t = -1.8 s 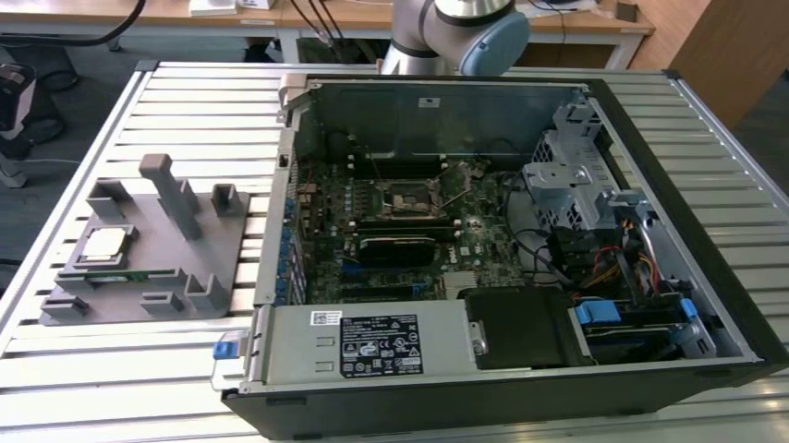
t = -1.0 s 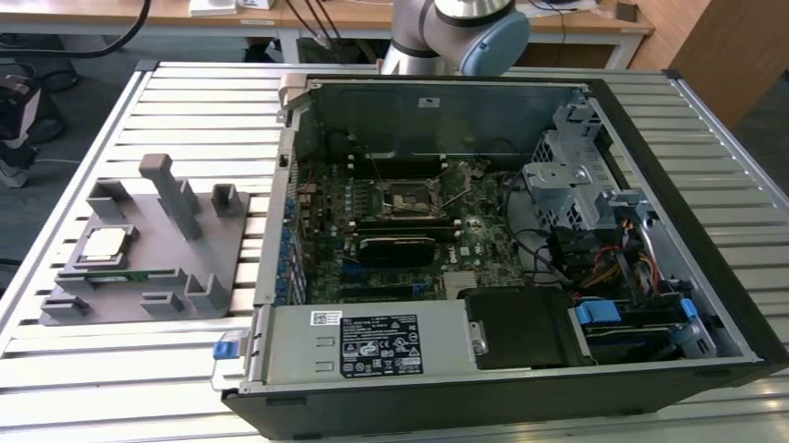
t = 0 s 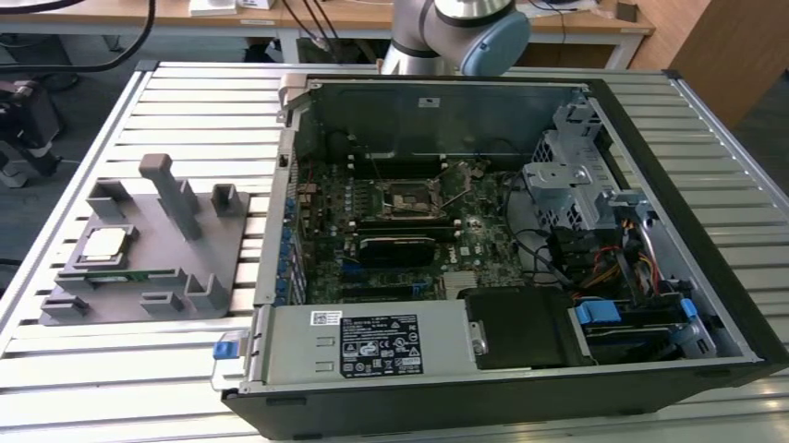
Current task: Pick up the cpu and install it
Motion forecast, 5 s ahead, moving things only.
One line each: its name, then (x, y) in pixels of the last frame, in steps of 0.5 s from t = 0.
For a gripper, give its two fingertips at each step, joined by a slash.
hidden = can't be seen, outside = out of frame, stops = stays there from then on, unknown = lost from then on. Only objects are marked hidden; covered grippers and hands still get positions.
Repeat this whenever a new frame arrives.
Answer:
robot gripper: (52, 172)/(0, 171) (59, 175)/(0, 174) (64, 178)/(0, 176) (67, 179)/(0, 178) (70, 183)/(1, 182) (73, 186)/(1, 185) (74, 189)/(3, 187) (75, 190)/(5, 189) stops

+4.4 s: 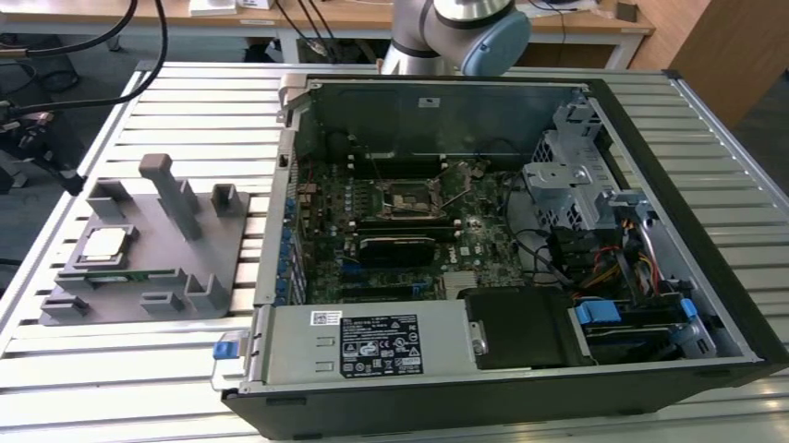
robot gripper: (76, 193)/(6, 192) (77, 194)/(7, 193) (78, 195)/(8, 194) (80, 196)/(9, 195) (81, 198)/(11, 196) (82, 199)/(12, 197) (82, 200)/(13, 199) (84, 202)/(15, 201) stops

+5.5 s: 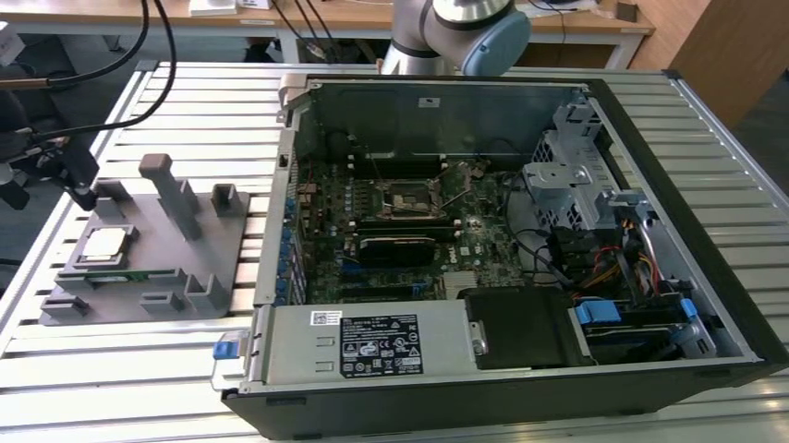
robot gripper: (90, 208)/(22, 208) (93, 211)/(25, 211) (95, 212)/(27, 212) (96, 213)/(28, 212) (97, 214)/(29, 212) (98, 214)/(30, 213) (98, 216)/(31, 215) (99, 217)/(31, 216) (100, 218)/(32, 217) (102, 220)/(34, 219) (105, 224)/(38, 223)

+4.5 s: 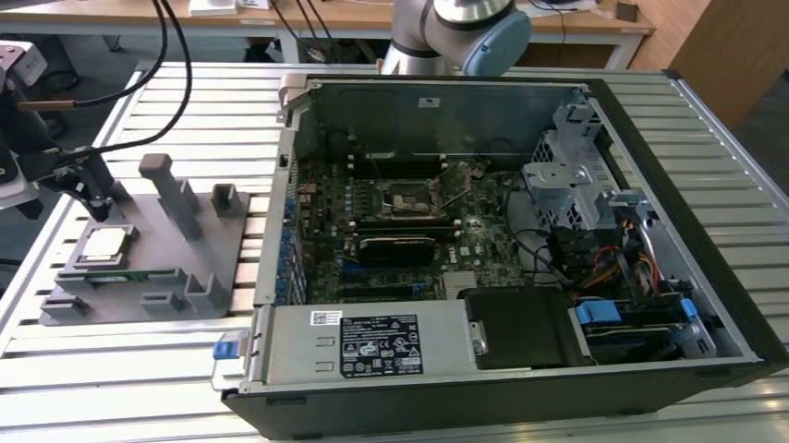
robot gripper: (102, 220)/(34, 219) (105, 224)/(38, 223) (106, 227)/(41, 226) (107, 229)/(42, 228) (108, 230)/(43, 229) stops

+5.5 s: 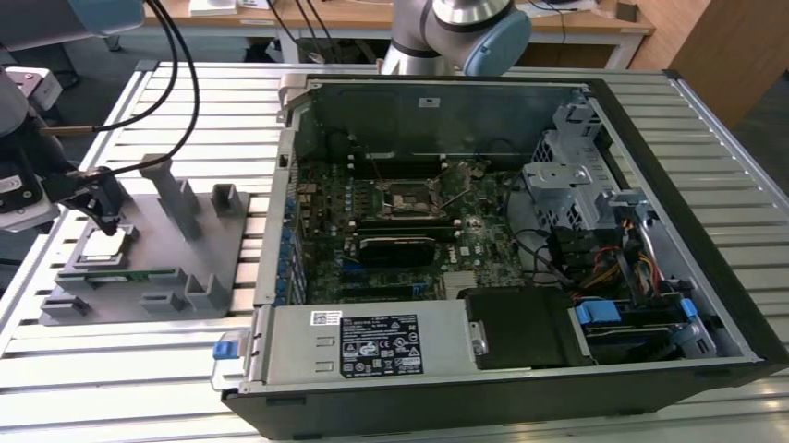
robot gripper: (111, 234)/(47, 233) (112, 235)/(48, 234) (114, 237)/(50, 235) (116, 238)/(52, 237) (118, 239)/(54, 239) (120, 240)/(57, 240) (122, 242)/(59, 242) (124, 243)/(62, 243) (125, 244)/(64, 244) stops

